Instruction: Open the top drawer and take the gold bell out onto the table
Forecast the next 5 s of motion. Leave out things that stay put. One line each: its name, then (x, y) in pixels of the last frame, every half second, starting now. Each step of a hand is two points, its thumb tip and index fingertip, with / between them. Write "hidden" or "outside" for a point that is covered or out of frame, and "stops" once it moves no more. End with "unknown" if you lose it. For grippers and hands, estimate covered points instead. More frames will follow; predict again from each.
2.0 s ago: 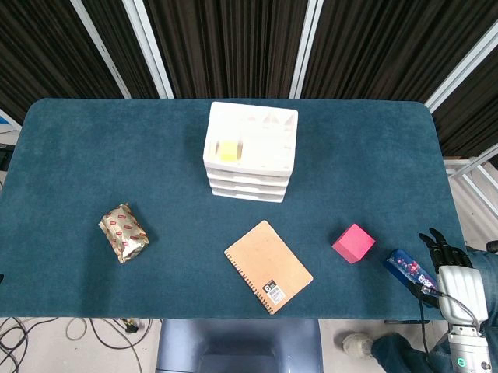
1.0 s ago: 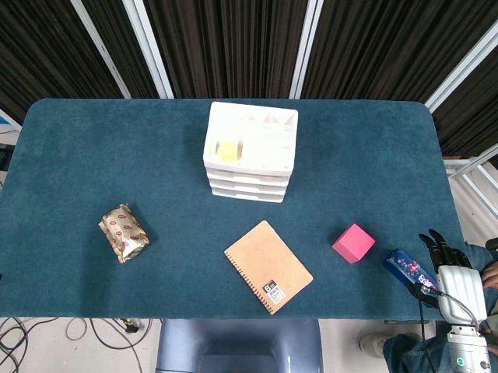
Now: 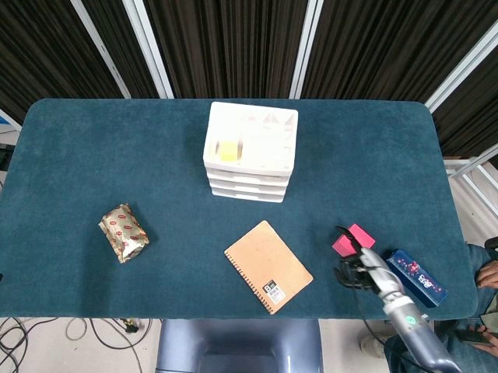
clear plastic drawer: (249, 159) (249, 159) (249, 159) (249, 159) (249, 159) (249, 159) (248, 159) (248, 159) (247, 161) (244, 165) (243, 168)
right robot hand: (335, 269)/(336, 227) (290, 249)/(291, 209) (260, 233)/(261, 196) (243, 218)/(245, 184) (238, 212)/(241, 178) (233, 211)/(236, 177) (231, 209)/(234, 176) (231, 208)/(233, 177) (228, 212)/(230, 179) (226, 217)/(227, 183) (225, 221)/(225, 187)

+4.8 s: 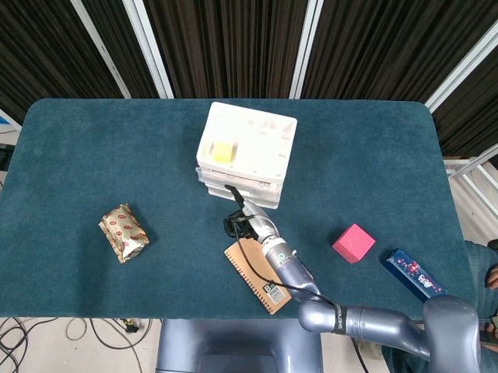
gold bell: hidden hidden hidden (245, 178) (245, 178) (245, 178) (245, 178) (244, 181) (243, 186) (241, 192) (241, 198)
clear plastic drawer: (244, 167) (243, 170) (242, 172) (242, 173) (242, 173) (242, 173) (242, 173) (242, 175) (240, 180) (238, 186) (237, 191)
right robot hand: (225, 220)/(226, 186) (226, 223)/(224, 188) (229, 224)/(225, 191) (234, 228)/(230, 196) (252, 229)/(245, 195) (255, 221)/(243, 187) (243, 217)/(230, 185) (237, 216)/(225, 188) (235, 219)/(224, 196) (236, 224)/(223, 202) (237, 228)/(223, 207)

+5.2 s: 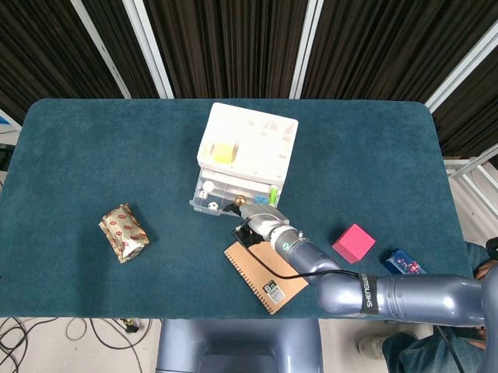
right robot hand: (237, 230)/(223, 209) (237, 233)/(222, 213) (237, 234)/(222, 214) (237, 234)/(222, 214) (240, 236)/(226, 200) (240, 223)/(218, 181) (232, 220)/(209, 186) (231, 217)/(211, 186) (231, 215)/(212, 186) (231, 215)/(211, 189) (228, 217)/(209, 192)

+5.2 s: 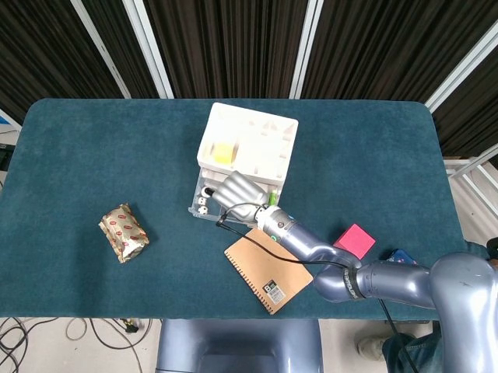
right robot hand: (227, 217)/(208, 193) (226, 217)/(206, 194) (229, 216)/(207, 195) (232, 216)/(210, 198) (234, 215)/(212, 199) (235, 214)/(214, 200) (235, 213)/(216, 200) (236, 213)/(219, 201) (236, 213)/(222, 203) (237, 213)/(227, 204) (237, 213)/(230, 204)

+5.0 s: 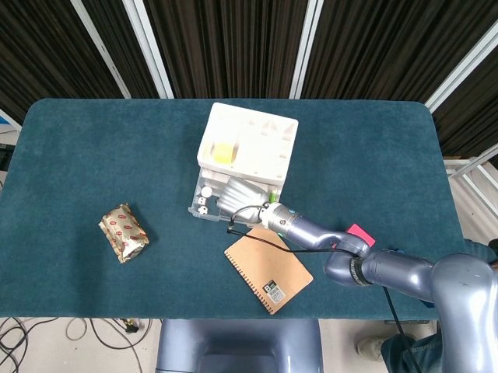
gold bell: hidden hidden hidden hidden hidden (317, 216) (326, 226) (323, 229) (316, 227) stops
right robot hand: (237, 213)/(230, 204) (237, 213)/(230, 204) (238, 210)/(230, 201) (250, 201)/(241, 191) (290, 198)/(282, 188) (317, 220)/(311, 210) (326, 230)/(321, 221) (323, 233)/(318, 223) (316, 231)/(312, 221) (313, 230)/(308, 219) (314, 231)/(308, 219)

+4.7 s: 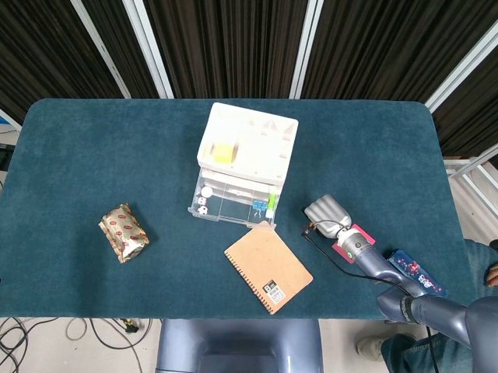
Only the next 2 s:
right robot hand: (313, 230)/(308, 219) (315, 232)/(307, 217) (319, 232)/(306, 210) (335, 223)/(322, 193) (364, 196)/(358, 155)

